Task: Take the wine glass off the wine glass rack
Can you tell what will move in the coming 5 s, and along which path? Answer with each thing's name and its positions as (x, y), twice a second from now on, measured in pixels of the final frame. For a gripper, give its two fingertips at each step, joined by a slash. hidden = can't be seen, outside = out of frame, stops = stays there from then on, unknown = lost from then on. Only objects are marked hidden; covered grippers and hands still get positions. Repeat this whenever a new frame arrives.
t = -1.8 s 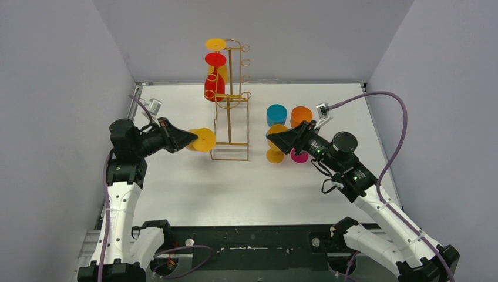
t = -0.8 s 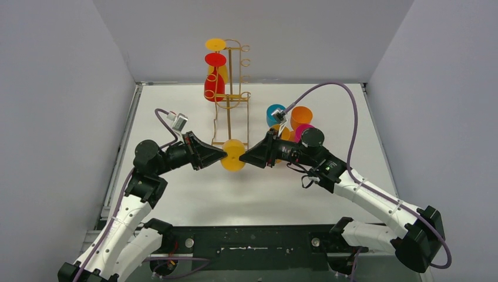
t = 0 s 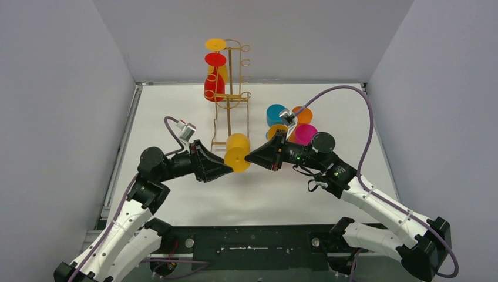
yellow wine glass: (237, 150) (237, 150) (244, 160) (243, 170) (245, 173) (248, 173) (249, 175) (249, 176) (250, 177) (249, 178) (250, 171)
robot's left gripper: (231, 163)/(232, 167) (239, 165)/(240, 166) (245, 176)/(245, 177) (242, 195)/(242, 196) (240, 206)/(240, 207) (238, 203)/(237, 204) (234, 205)/(234, 207) (233, 205)/(232, 207) (232, 206)/(232, 208) (233, 196)/(231, 207) (225, 178)/(229, 198)
robot's right gripper: (245, 157)/(246, 156) (246, 158)/(246, 157) (247, 161)/(249, 157) (260, 142)/(271, 133) (262, 144)/(269, 141) (259, 157)/(261, 153) (255, 159)/(254, 158) (255, 159)/(254, 159) (253, 163)/(253, 162) (254, 164)/(253, 164) (253, 160)/(253, 159)

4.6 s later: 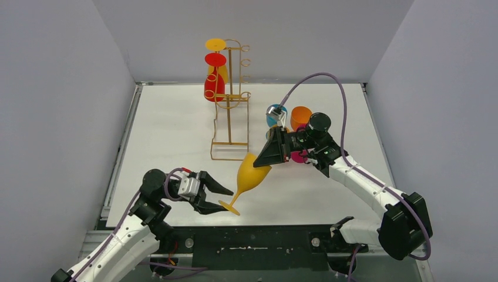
yellow wine glass: (249, 178) (250, 170) (255, 169) (267, 165) (274, 161) stops
robot's left gripper: (233, 194)/(231, 207) (223, 176)/(229, 196) (206, 161)/(221, 179) (191, 156)/(212, 169) (182, 157)/(205, 167) (172, 157)/(197, 164) (171, 157)/(196, 164) (170, 157)/(196, 164) (169, 158)/(195, 163) (160, 153)/(186, 149) (155, 121)/(175, 113)
robot's right gripper: (254, 165)/(253, 164) (253, 159)/(254, 158) (251, 166)/(252, 165) (261, 162)/(263, 160) (265, 161)/(267, 160) (263, 163)/(265, 162) (265, 160)/(267, 159) (265, 160)/(268, 159) (266, 157)/(270, 155) (274, 145)/(286, 143) (288, 138)/(308, 140)

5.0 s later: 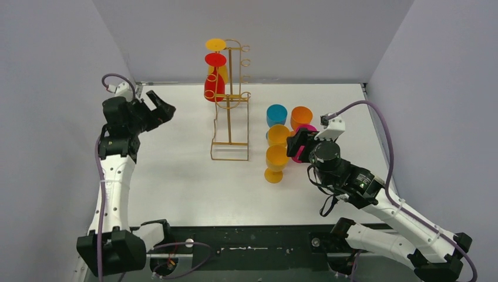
red wine glass: (214, 81) (214, 81) (214, 81) (214, 80) (213, 78) (212, 76) (211, 78) (212, 79) (205, 72) (200, 70) (198, 70)
robot's left gripper: (156, 116)/(175, 107) (187, 63)/(199, 55) (196, 62)/(208, 55) (207, 62)/(212, 59) (210, 62)/(213, 61) (211, 60)/(213, 59) (210, 61)/(212, 60) (209, 62)/(213, 61) (207, 58)/(208, 58) (202, 57)/(203, 56) (197, 55)/(198, 55)
robot's right gripper: (289, 138)/(308, 139) (290, 138)/(311, 140) (295, 142)/(317, 144) (295, 142)/(317, 145) (293, 146)/(315, 150) stops

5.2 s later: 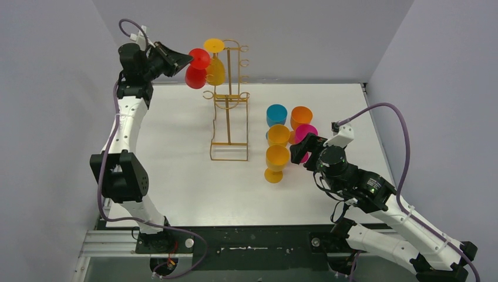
red wine glass: (197, 70) (189, 82) (190, 113) (214, 149) (226, 165) (229, 166) (230, 169) (232, 168) (236, 166) (238, 163) (237, 160)
robot's left gripper: (192, 57)/(192, 57) (185, 66)/(186, 65) (181, 102)/(181, 101) (207, 149)/(207, 149) (228, 164)/(228, 165) (226, 164)/(226, 164) (226, 168)/(227, 168) (226, 166)/(227, 166) (226, 165)/(228, 167) (227, 170)/(229, 174) (235, 174)/(236, 176)
robot's right gripper: (292, 146)/(313, 152) (291, 146)/(312, 151) (291, 147)/(309, 149) (268, 148)/(283, 143) (243, 164)/(251, 157) (235, 172)/(239, 166) (242, 158)/(249, 152) (235, 167)/(238, 165) (237, 166)/(237, 166) (240, 162)/(240, 162) (240, 162)/(240, 161)

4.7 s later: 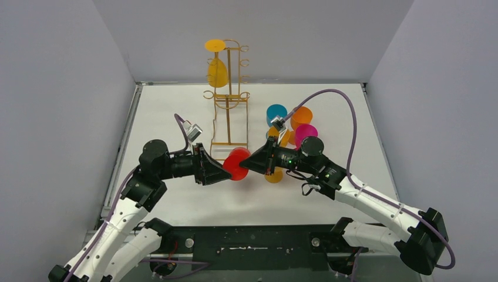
red wine glass: (237, 162) (237, 159) (237, 160) (232, 157) (223, 156) (227, 159) (238, 164) (242, 168) (245, 170) (247, 173) (248, 176)
robot's left gripper: (230, 171)/(232, 174) (237, 175)/(238, 175) (238, 173)/(239, 174) (237, 173)/(237, 173) (227, 175)/(227, 176) (229, 190)/(229, 191) (231, 199)/(231, 201) (233, 202)/(233, 203) (234, 205)/(233, 207) stops
robot's right gripper: (240, 163)/(240, 162) (239, 162)/(240, 161) (240, 162)/(241, 161) (239, 163)/(241, 160) (247, 151)/(254, 144) (260, 138)/(271, 137) (266, 145)/(268, 143) (254, 144)/(254, 142) (250, 151)/(249, 150) (253, 156)/(252, 155) (252, 161)/(252, 160)

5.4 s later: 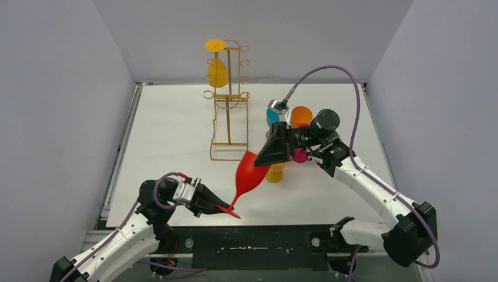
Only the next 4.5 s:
red wine glass: (249, 178) (248, 177) (248, 174) (249, 173) (250, 178) (270, 185) (299, 181) (315, 174) (317, 163) (312, 162)
robot's left gripper: (233, 209)/(233, 210) (235, 191)/(234, 209) (231, 185)/(232, 209) (227, 181)/(229, 208) (214, 159)/(230, 175) (183, 156)/(208, 161) (177, 158)/(202, 162) (177, 158)/(203, 162) (176, 164)/(200, 165) (173, 163)/(198, 164)
robot's right gripper: (254, 164)/(253, 163) (254, 166)/(253, 165) (252, 163)/(251, 163) (251, 162)/(252, 161) (246, 176)/(248, 175) (264, 185)/(266, 183) (296, 176)/(298, 176) (312, 169)/(315, 170) (313, 156)/(315, 157) (305, 157)/(308, 157)

